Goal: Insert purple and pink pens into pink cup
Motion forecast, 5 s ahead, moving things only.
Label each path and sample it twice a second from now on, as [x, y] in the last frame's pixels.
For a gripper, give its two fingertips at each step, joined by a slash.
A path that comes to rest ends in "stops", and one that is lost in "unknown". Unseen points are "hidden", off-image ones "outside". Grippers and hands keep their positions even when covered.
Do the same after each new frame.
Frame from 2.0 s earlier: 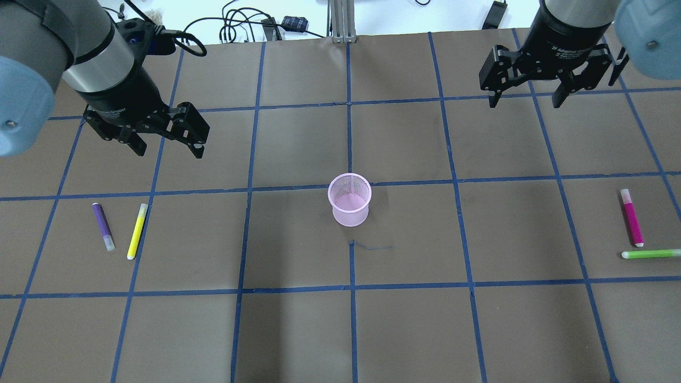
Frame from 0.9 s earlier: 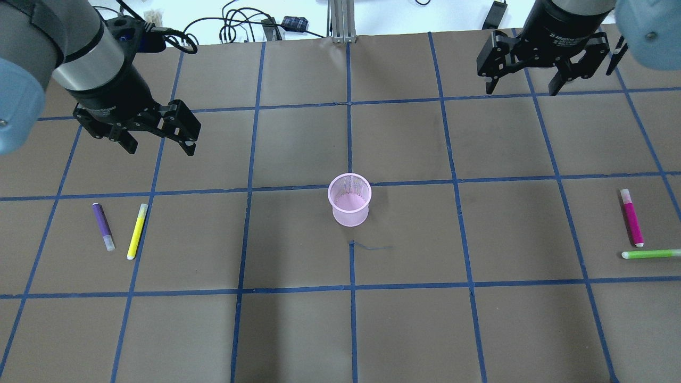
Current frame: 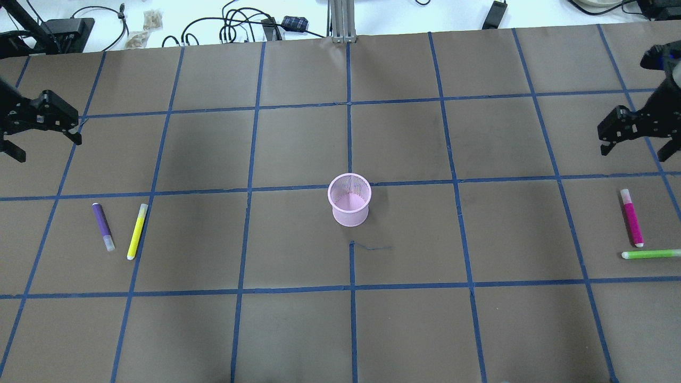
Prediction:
purple pen: [103, 227] [103, 227] [103, 227] [103, 227] [103, 227] [103, 227] [103, 226] [102, 222] [92, 200] [81, 177] [83, 166]
pink pen: [632, 217] [632, 217] [632, 217] [632, 217] [634, 216] [635, 216] [640, 197] [581, 155] [483, 163] [384, 170] [339, 177]
robot's left gripper: [28, 158]/[80, 142] [11, 187]/[55, 167] [47, 200]/[85, 181] [71, 205]/[105, 186] [82, 208]/[113, 191] [89, 212]/[115, 198] [94, 213]/[110, 205] [95, 208]/[101, 205] [67, 185]/[74, 182] [62, 153]/[70, 151] [73, 145]/[82, 143]
robot's right gripper: [604, 151]/[658, 157] [623, 207]/[671, 208] [624, 232]/[667, 231] [624, 233]/[662, 232] [629, 237]/[654, 236] [637, 236]/[646, 236] [645, 217]/[653, 217] [578, 175]/[587, 177] [457, 158]/[465, 162] [353, 172]/[359, 180] [319, 181]/[324, 189]

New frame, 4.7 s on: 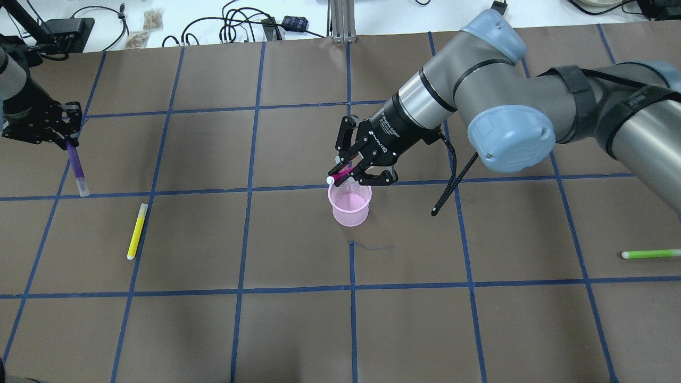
purple pen: [77, 167] [88, 165] [99, 164] [109, 157] [120, 148] [140, 136] [215, 129] [291, 137] [327, 155] [338, 172] [346, 181]
pink pen: [343, 173] [337, 179] [331, 185] [333, 190] [340, 196] [346, 200] stops
robot's left gripper: [67, 147]/[76, 144] [78, 145]/[86, 143] [92, 143]/[100, 141] [95, 140]/[104, 137] [96, 137]/[104, 134] [129, 113]/[137, 110] [208, 90]/[216, 86] [282, 106]/[289, 102] [308, 135]/[315, 130] [317, 148]/[324, 144] [324, 159]/[331, 154]
robot's right gripper: [332, 176]/[337, 184] [316, 187]/[321, 195] [313, 190]/[316, 198] [316, 190]/[320, 198] [335, 177]/[346, 195] [389, 114]/[420, 145] [453, 86]/[502, 101] [474, 106]/[527, 109] [479, 108]/[532, 107] [479, 102]/[532, 99] [479, 98]/[533, 95]

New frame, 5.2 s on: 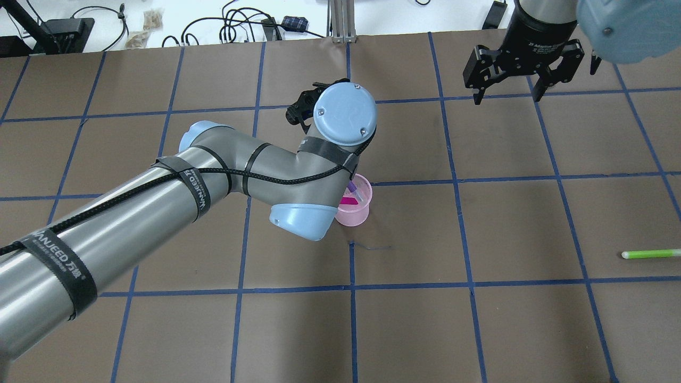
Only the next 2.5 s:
robot's left gripper: [328, 162]/[335, 157] [322, 169]/[350, 150] [300, 143]/[340, 127] [240, 130]/[283, 120] [170, 143]/[217, 136] [145, 156]/[197, 153]

